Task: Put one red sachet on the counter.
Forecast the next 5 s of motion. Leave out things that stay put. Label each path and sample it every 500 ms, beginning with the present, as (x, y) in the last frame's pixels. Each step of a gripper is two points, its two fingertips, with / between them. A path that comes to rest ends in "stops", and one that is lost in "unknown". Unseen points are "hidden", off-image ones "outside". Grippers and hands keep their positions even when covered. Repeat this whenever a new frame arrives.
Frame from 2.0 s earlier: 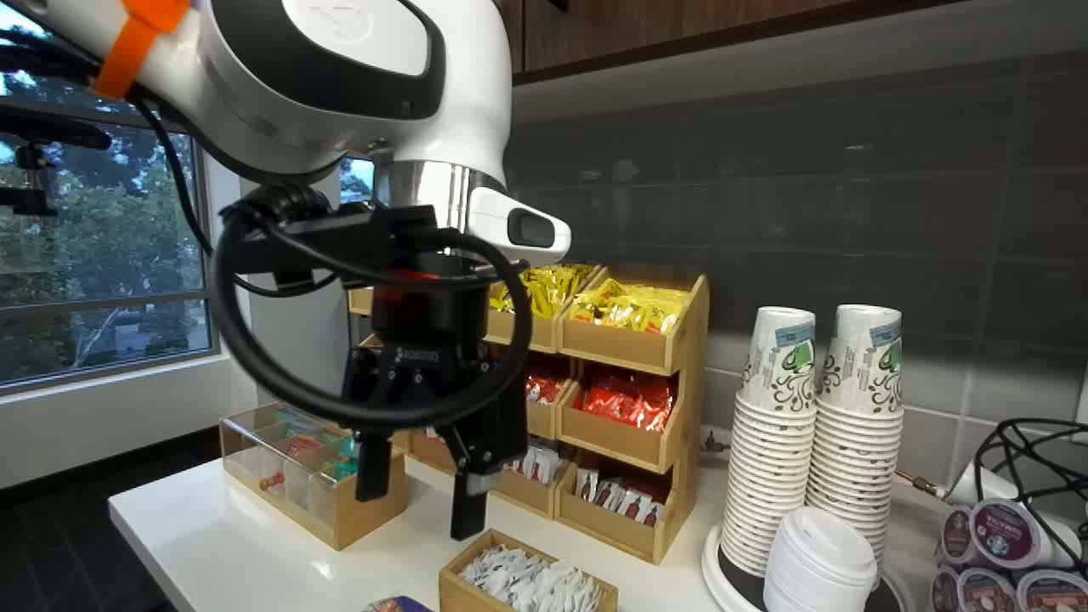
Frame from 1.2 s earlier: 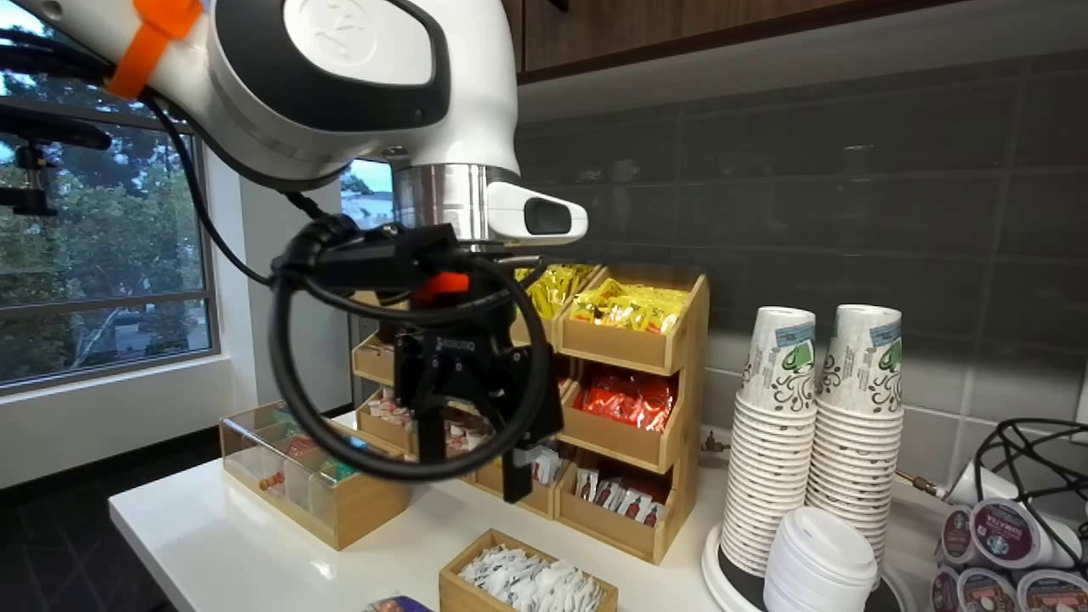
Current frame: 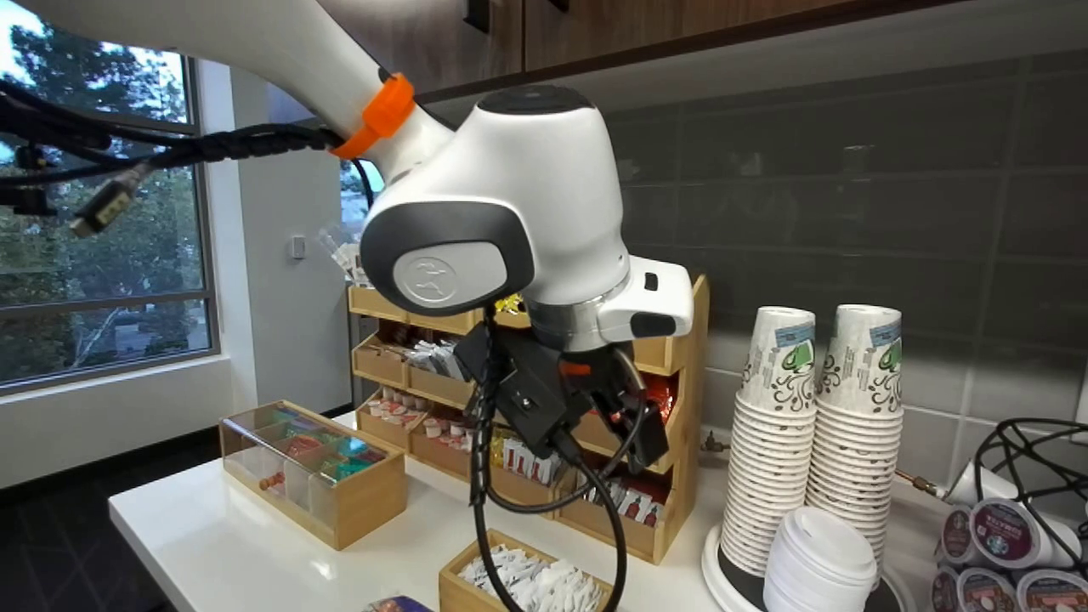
gripper: (638, 467)/(585, 417) (645, 473)/(600, 422) (645, 468)/(605, 420) (650, 466)/(612, 418) (650, 469)/(613, 422) (649, 471)/(612, 426) (648, 471)/(612, 428) (648, 471)/(612, 428) (647, 472)/(611, 429) (650, 468)/(610, 426) (638, 447)/(594, 409)

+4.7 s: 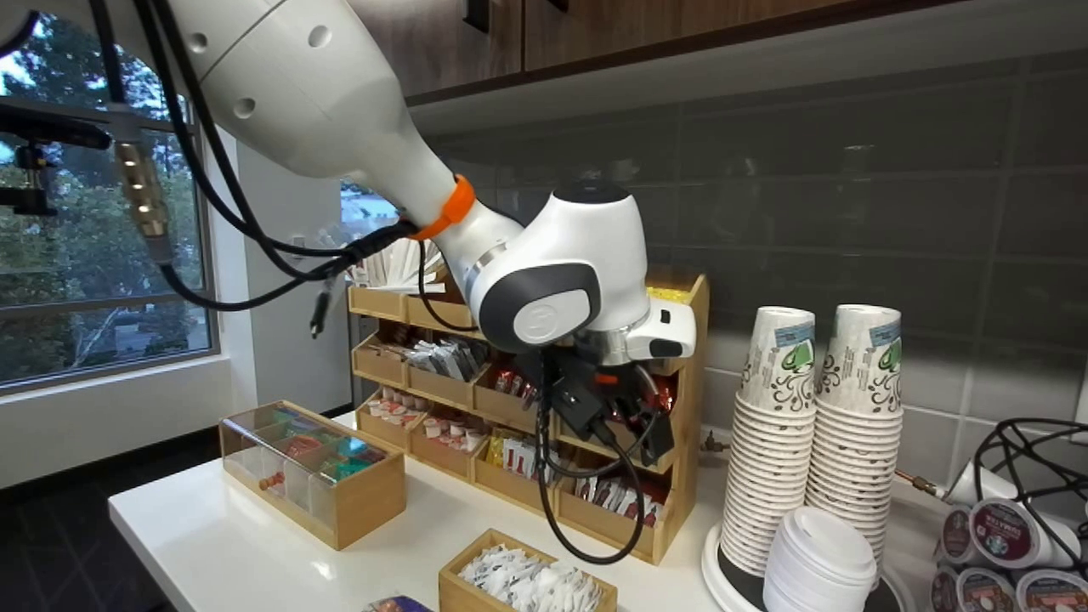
gripper: (650, 462)/(608, 421) (627, 429)/(580, 394) (622, 423)/(570, 392) (622, 424)/(571, 394) (621, 410)/(568, 384) (627, 408)/(572, 385) (628, 410)/(577, 391) (629, 415)/(582, 398) (629, 419)/(585, 404) (623, 417)/(597, 408) (623, 416)/(599, 408)

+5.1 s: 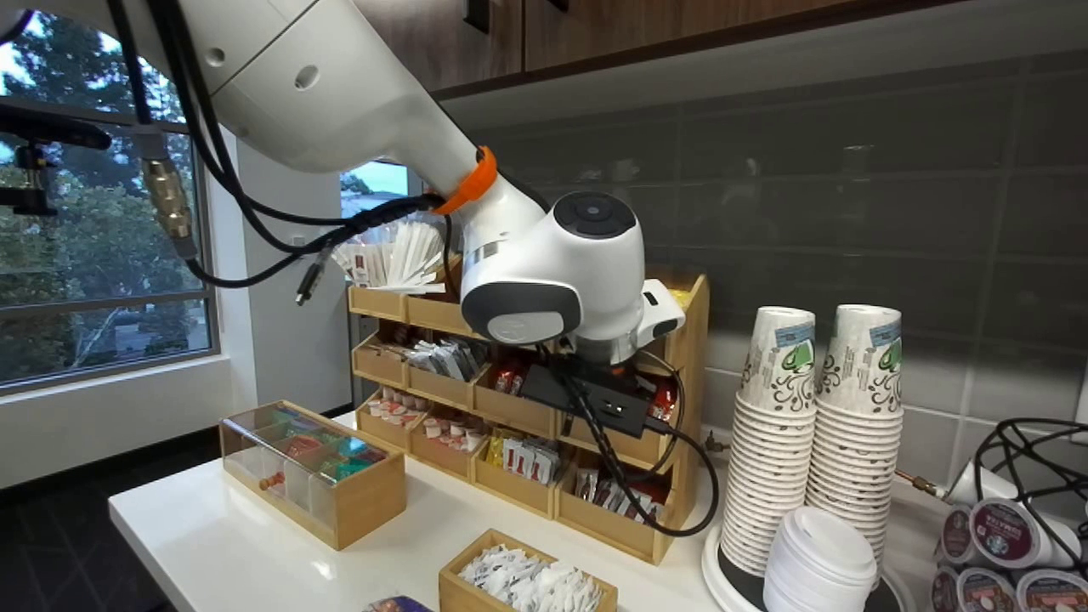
red sachet: hidden hidden hidden hidden hidden hidden (609, 400) (607, 400) (607, 400) (600, 398) (584, 406)
gripper: (619, 415)/(604, 410) (616, 413)/(607, 411) (611, 406)/(610, 406) (609, 388)/(608, 388) (608, 383)/(608, 383) (610, 395)/(609, 395) (612, 389)/(612, 389) (609, 390)/(609, 389) (618, 404)/(617, 403) (614, 394)/(613, 394) (599, 388)/(599, 387)

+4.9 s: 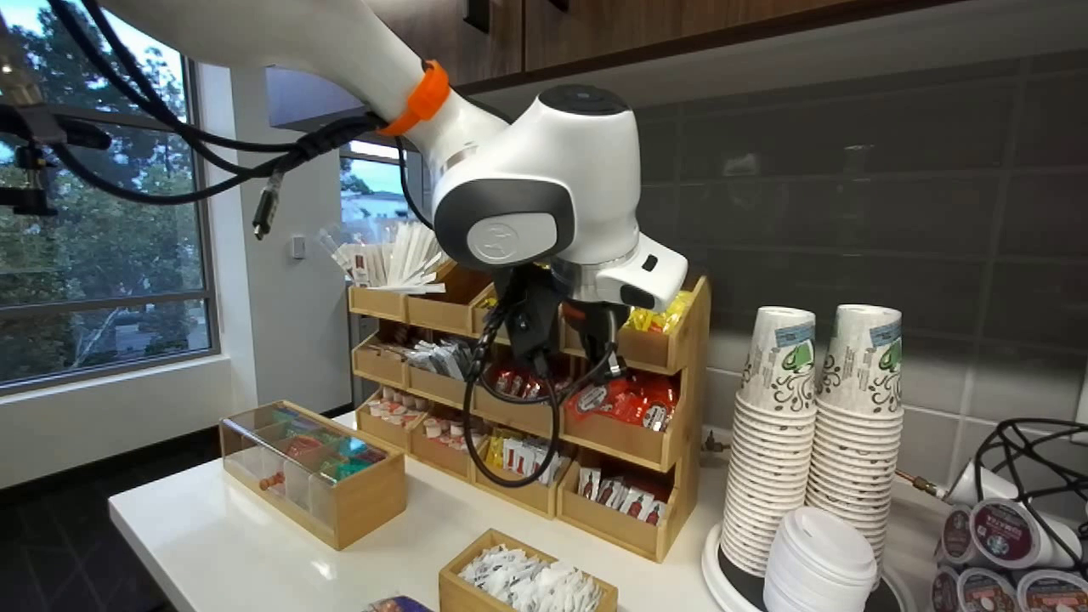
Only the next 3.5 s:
red sachet: (590, 400) (547, 449) (486, 485) (429, 513) (400, 530) (404, 572) stops
gripper: (602, 385)/(602, 384) (561, 431)/(561, 430) (498, 468)/(498, 468) (442, 497)/(442, 496) (410, 512)/(410, 512) (411, 533)/(404, 524) (425, 539)/(395, 503) (440, 513)/(399, 471)

